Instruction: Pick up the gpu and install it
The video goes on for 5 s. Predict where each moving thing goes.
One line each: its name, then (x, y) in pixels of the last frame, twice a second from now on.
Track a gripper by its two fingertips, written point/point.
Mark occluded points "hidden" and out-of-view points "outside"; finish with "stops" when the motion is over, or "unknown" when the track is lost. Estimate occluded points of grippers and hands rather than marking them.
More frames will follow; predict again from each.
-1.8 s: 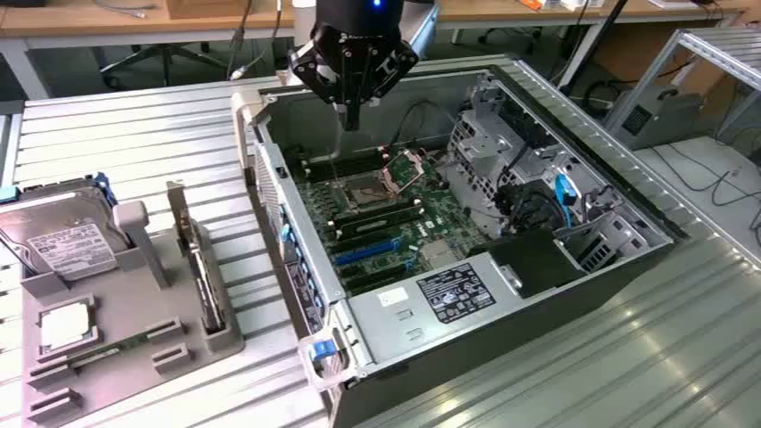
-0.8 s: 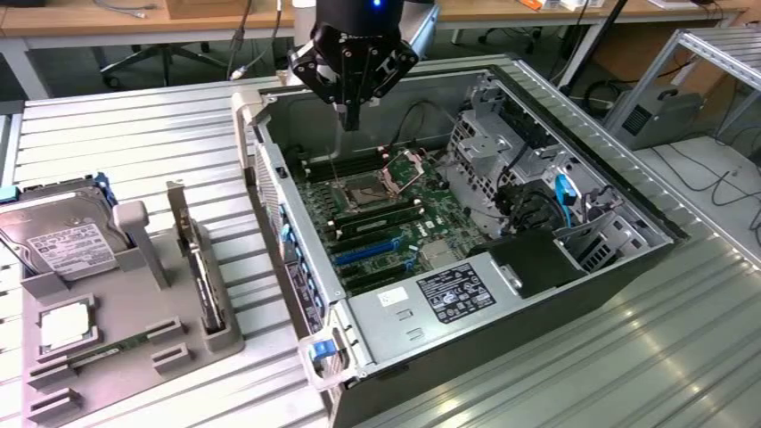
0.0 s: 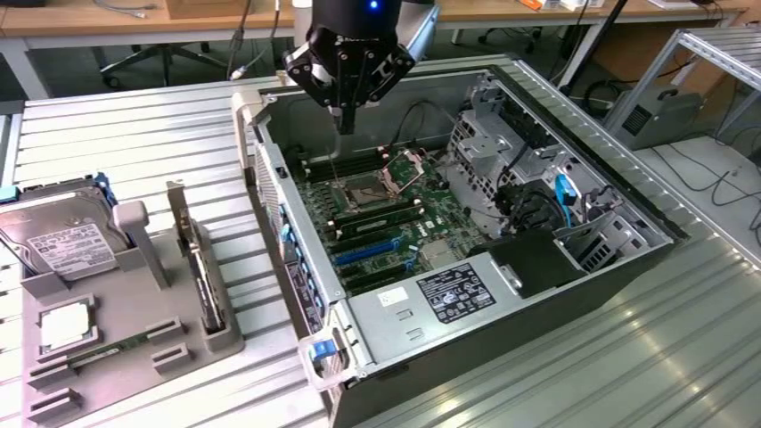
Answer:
gripper: (345, 127)/(345, 127) (342, 133)/(341, 133) (333, 138)/(333, 138) (317, 143)/(317, 144) (299, 149)/(298, 149) (280, 155)/(279, 155) (258, 161)/(258, 161) (232, 169)/(231, 169) (209, 177)/(208, 177) (187, 186)/(186, 186) (183, 189)/(182, 189)

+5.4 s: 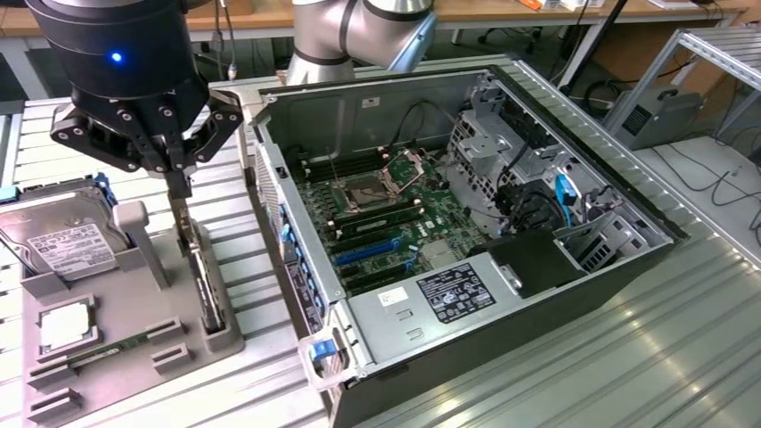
gripper: (183, 190)/(182, 190) (183, 190)/(182, 190) (183, 190)/(182, 190) (183, 190)/(182, 190) (182, 190)/(182, 190) (192, 188)/(172, 192) (202, 186)/(161, 193) (203, 189)/(157, 198) (204, 199)/(160, 208) (206, 208)/(162, 218) (208, 215)/(164, 225)

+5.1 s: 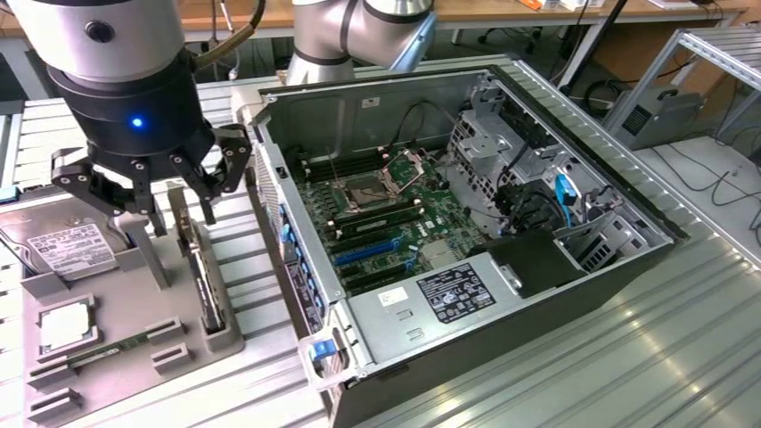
gripper: (208, 216)/(165, 226) (210, 220)/(167, 230) (211, 226)/(169, 236) (213, 232)/(171, 242) (214, 235)/(173, 245) (215, 240)/(175, 250) (216, 246)/(177, 256) (216, 251)/(177, 260) (217, 254)/(179, 263) (220, 258)/(182, 267) (221, 262)/(184, 271)

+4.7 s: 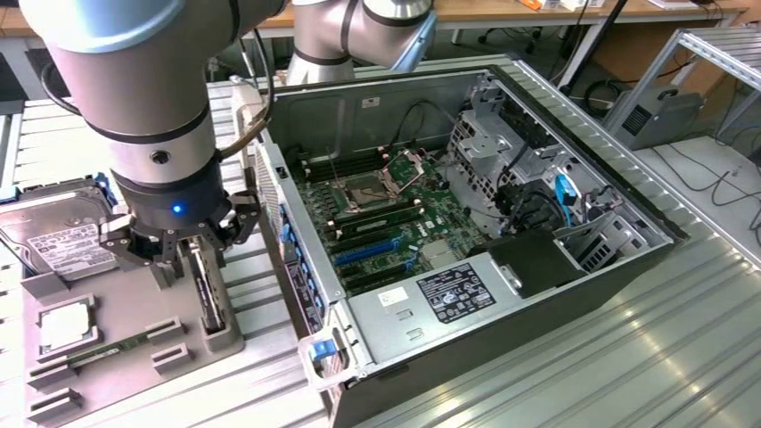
gripper: (220, 259)/(183, 269) (221, 263)/(185, 272) (222, 265)/(186, 274) (222, 267)/(186, 276) (222, 269)/(187, 278) (219, 268)/(184, 276) (220, 271)/(184, 280) (219, 272)/(184, 281) (219, 273)/(184, 282) (218, 275)/(191, 282) (221, 275)/(194, 281)

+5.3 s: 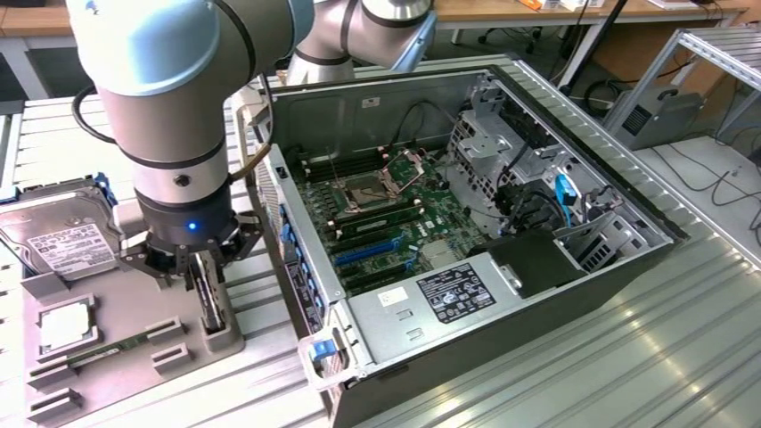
graphics card with metal bracket: (200, 270) (200, 270) (200, 270) (200, 270) (200, 269) (200, 267) (200, 265) (198, 258) (196, 248) (194, 238) (200, 222)
gripper: (220, 275)/(193, 281) (222, 274)/(195, 281) (222, 275)/(195, 281) (219, 275)/(197, 281) (216, 276)/(200, 280) (216, 276)/(200, 280) (214, 271)/(198, 275) (212, 265)/(196, 270) (208, 254)/(191, 258) (205, 241)/(186, 245) (204, 227)/(185, 231)

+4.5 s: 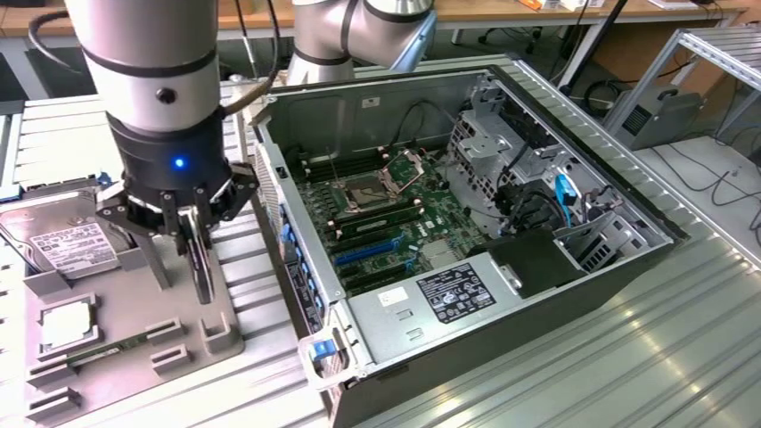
graphics card with metal bracket: (194, 238) (200, 222) (206, 206) (218, 189) (239, 173) (260, 163) (285, 155) (311, 148) (333, 143) (357, 139) (385, 136)
gripper: (205, 241)/(186, 245) (204, 227)/(185, 231) (212, 209)/(193, 213) (225, 190)/(206, 193) (247, 169)/(227, 173) (271, 154)/(252, 157) (295, 144)/(276, 146) (319, 139)/(302, 141) (342, 135)/(326, 137) (364, 131)/(348, 133) (390, 126)/(375, 128)

